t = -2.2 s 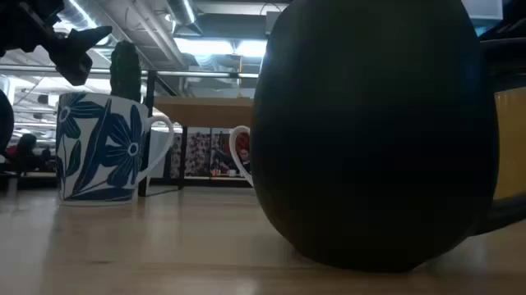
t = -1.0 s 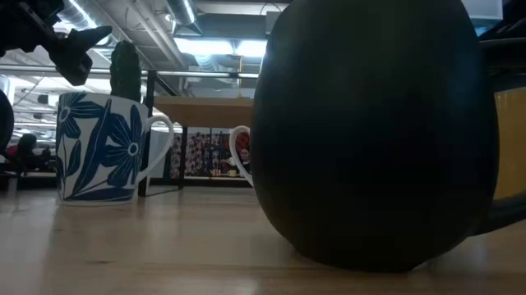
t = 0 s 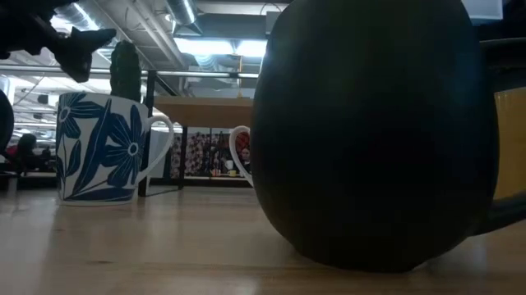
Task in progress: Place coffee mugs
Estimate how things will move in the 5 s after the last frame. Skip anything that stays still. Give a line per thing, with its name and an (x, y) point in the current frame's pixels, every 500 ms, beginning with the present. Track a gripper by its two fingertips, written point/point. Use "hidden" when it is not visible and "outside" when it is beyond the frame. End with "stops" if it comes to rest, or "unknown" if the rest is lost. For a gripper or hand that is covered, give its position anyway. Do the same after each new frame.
left gripper: (115, 32)/(83, 81) (112, 21)/(83, 63) (108, 9)/(84, 45) (105, 0)/(84, 30) outside outside outside outside outside outside outside
right gripper: outside outside outside outside outside outside outside outside (470, 86)/(510, 78) (479, 114)/(504, 109) (483, 115)/(493, 112)

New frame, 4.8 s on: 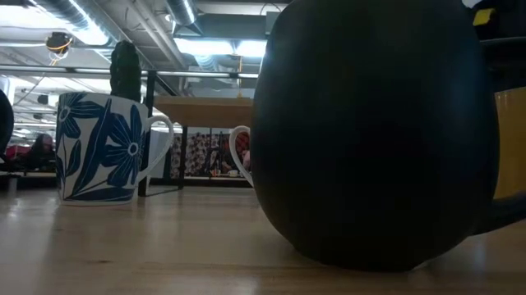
yellow mug: (514, 147) (511, 137) hidden (288, 25) (276, 55) (276, 68) (275, 68) (275, 67) (275, 67) (242, 67) (217, 68)
right gripper: (485, 119)/(495, 116) (481, 108)/(491, 106) outside outside (293, 54)/(299, 52) (293, 58)/(300, 56) (290, 55)/(303, 51) (291, 50)/(306, 46) (298, 53)/(308, 51) (269, 51)/(276, 51) (251, 44)/(257, 44)

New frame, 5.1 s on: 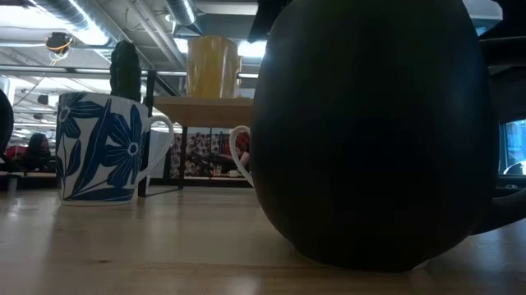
yellow mug: (213, 68) (210, 69) (207, 70) (204, 75) (205, 77) stops
blue and white floral mug: (281, 154) (281, 154) (281, 154) (281, 154) (281, 154) (281, 154) (281, 154) (282, 152) (283, 147) (284, 141) (261, 80)
right gripper: (248, 42)/(254, 43) (232, 53)/(238, 52) (216, 65)/(221, 62) (214, 70)/(218, 68) (206, 66)/(211, 64) (208, 68)/(212, 67) (245, 55)/(254, 55) (294, 60)/(309, 59) (299, 87)/(310, 85) (304, 114)/(312, 111) (281, 66)/(288, 63)

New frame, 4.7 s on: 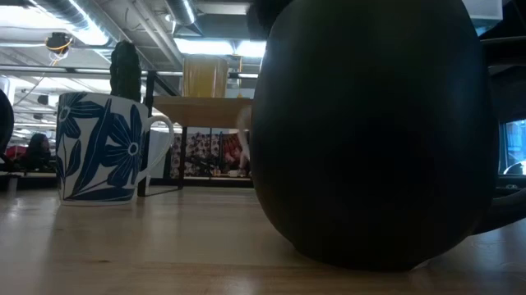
blue and white floral mug: (284, 139) (245, 41) (243, 36) (249, 55) (248, 59) (246, 60) (243, 64) (236, 66) (233, 67) (225, 67) (213, 68)
right gripper: (306, 125)/(312, 121) (265, 26)/(271, 24) (252, 29)/(258, 24) (257, 50)/(262, 45) (258, 53)/(263, 48) (258, 53)/(263, 48) (256, 51)/(258, 44) (253, 41)/(246, 34) (273, 49)/(269, 46) (259, 52)/(255, 49) (247, 56)/(244, 53)

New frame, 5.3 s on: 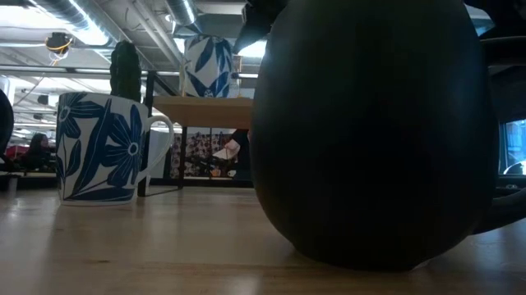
blue and white floral mug: (207, 67) (203, 67) (199, 67) (196, 67) (196, 67) (196, 67) (196, 67) hidden hidden (196, 67) (196, 67)
blue and white floral mug: (104, 148) (104, 148) (104, 148) (104, 148) (104, 148) (104, 148) (109, 147) (122, 145) (134, 142) (158, 81) (230, 23)
right gripper: (236, 54)/(233, 52) outside outside outside outside outside (124, 83)/(103, 62) (139, 111)/(125, 94) (155, 139)/(147, 125) (179, 80)/(173, 69) outside

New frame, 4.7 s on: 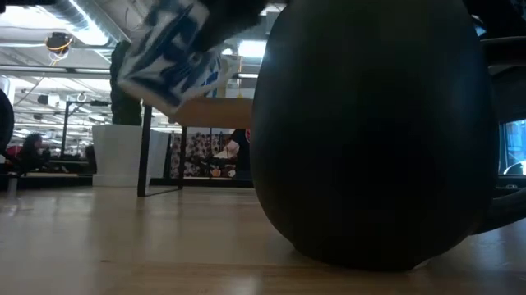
blue and white floral mug: (174, 54) (268, 2) (289, 31) (283, 56) hidden hidden (281, 72) stops
right gripper: (196, 51)/(190, 41) outside (307, 25)/(302, 20) (299, 49)/(293, 44) (303, 60)/(298, 55) (304, 62)/(297, 57) (301, 57)/(286, 49) outside outside outside outside

